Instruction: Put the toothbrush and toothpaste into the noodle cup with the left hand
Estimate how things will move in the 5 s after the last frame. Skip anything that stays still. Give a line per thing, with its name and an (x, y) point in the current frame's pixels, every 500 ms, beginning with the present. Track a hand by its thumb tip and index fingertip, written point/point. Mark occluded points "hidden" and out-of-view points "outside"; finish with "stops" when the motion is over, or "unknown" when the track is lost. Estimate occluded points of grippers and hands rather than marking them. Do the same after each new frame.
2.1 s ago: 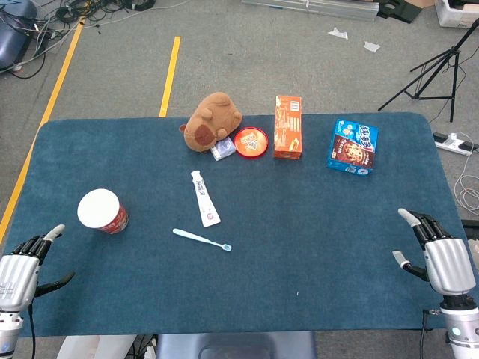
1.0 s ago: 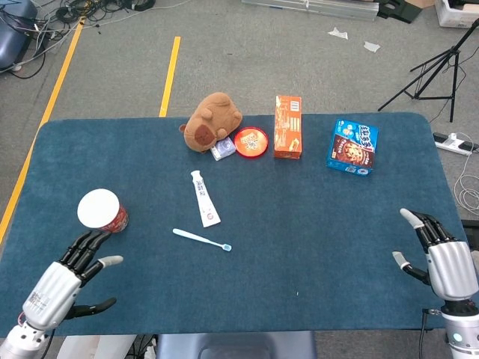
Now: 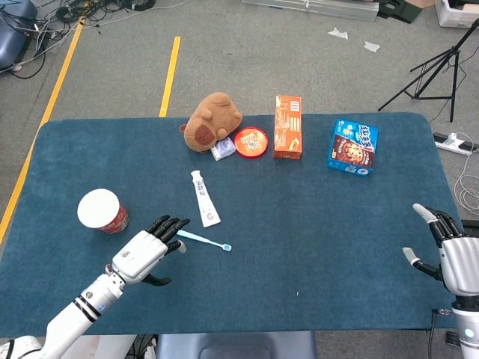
left robot hand: (171, 280)/(183, 251) (173, 276)/(186, 247) (174, 269)/(186, 244) (183, 261)/(192, 236) (193, 258)/(203, 236) (200, 255)/(208, 236) (203, 251)/(210, 235) (201, 250)/(208, 234) (199, 248)/(206, 234) (198, 247)/(205, 235) (197, 245)/(203, 235)

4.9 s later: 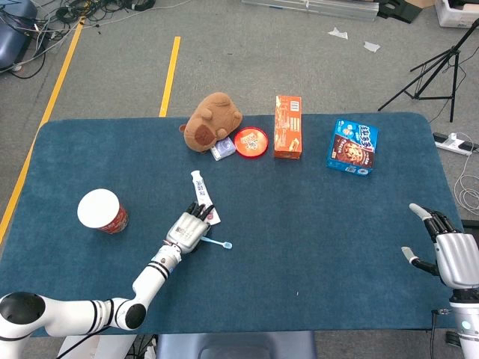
light blue toothbrush: (203, 239) (203, 239) (203, 239) (202, 239) (201, 239) (199, 237) (195, 233) (170, 214) (147, 203) (135, 200) (125, 199)
left robot hand: (198, 245)/(204, 235) (197, 245)/(202, 235) (197, 244)/(202, 235) (197, 244)/(201, 235) (196, 245)/(200, 236) (197, 241)/(199, 233) (196, 237)/(197, 229) (173, 217)/(174, 209) (153, 206)/(153, 197) (141, 201)/(141, 193) (132, 200)/(131, 191)
right robot hand: (403, 248)/(410, 205) (403, 248)/(410, 205) (403, 248)/(411, 204) (403, 248)/(411, 204) (403, 248)/(411, 204) (403, 249)/(411, 205) (402, 251)/(409, 207) (402, 252)/(408, 208) (399, 257)/(406, 213) (401, 263)/(409, 218) (403, 262)/(411, 217)

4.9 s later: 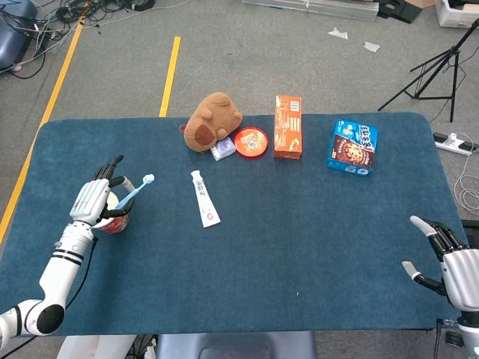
light blue toothbrush: (127, 199) (120, 200) (115, 201) (112, 204) (110, 209) stops
left robot hand: (133, 200)/(132, 191) (126, 200)/(125, 192) (121, 201)/(120, 194) (117, 204)/(117, 196) (115, 205)/(117, 187) (119, 207)/(120, 177) (142, 220)/(146, 178) (162, 226)/(170, 180) (166, 219)/(181, 178) (169, 216)/(187, 178) (175, 213)/(194, 176)
right robot hand: (403, 263)/(412, 218) (402, 261)/(410, 216) (402, 260)/(409, 215) (401, 260)/(408, 215) (401, 260)/(408, 215) (402, 261)/(408, 216) (404, 261)/(412, 217) (408, 261)/(416, 216) (409, 259)/(417, 214) (410, 255)/(419, 210) (415, 248)/(426, 204)

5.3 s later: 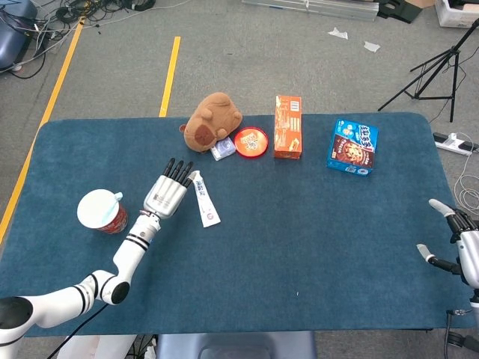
left robot hand: (176, 209)/(195, 173) (179, 207)/(199, 172) (185, 206)/(205, 174) (189, 206)/(210, 175) (194, 207)/(215, 176) (202, 209)/(224, 180) (210, 210)/(233, 182) (218, 211)/(242, 182) (221, 209)/(244, 178) (220, 209)/(243, 178) (218, 209)/(240, 179)

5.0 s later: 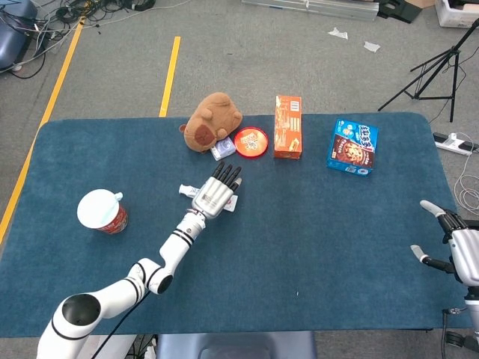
white toothpaste tube: (210, 197) (210, 197) (210, 197) (210, 197) (209, 198) (209, 198) (209, 197) (202, 195) (195, 193) (195, 193) (185, 194)
left robot hand: (218, 209)/(240, 179) (212, 209)/(232, 186) (211, 208)/(229, 187) (210, 207)/(226, 188) (208, 206)/(219, 190) (208, 206)/(218, 190) (208, 206)/(217, 188) (205, 203)/(211, 183) (200, 200)/(200, 176) (195, 201)/(191, 174) (184, 202)/(176, 173)
right robot hand: (412, 247)/(421, 202) (413, 245)/(423, 201) (414, 244)/(424, 200) (415, 244)/(425, 200) (415, 244)/(426, 200) (415, 244)/(425, 200) (413, 244)/(423, 200) (410, 245)/(417, 201) (406, 247)/(413, 203) (404, 249)/(411, 205) (402, 253)/(409, 208)

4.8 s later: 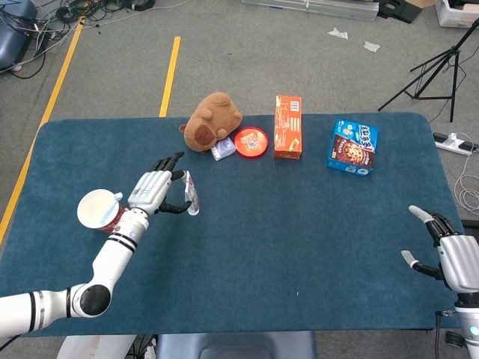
white toothpaste tube: (191, 194) (175, 194) (148, 190) (127, 193) (106, 190) (90, 189) (86, 192) (90, 195) (90, 198) (91, 201) (94, 204)
left robot hand: (190, 202)/(184, 174) (174, 203)/(164, 173) (147, 198)/(132, 168) (126, 201)/(109, 172) (106, 198)/(87, 171) (91, 197)/(70, 172) (87, 200)/(66, 176) (91, 203)/(71, 181) (91, 207)/(71, 184) (92, 210)/(73, 187) (95, 213)/(77, 190)
right robot hand: (403, 252)/(410, 207) (400, 255)/(407, 209) (400, 255)/(406, 209) (400, 257)/(406, 211) (398, 257)/(403, 211) (394, 258)/(399, 212) stops

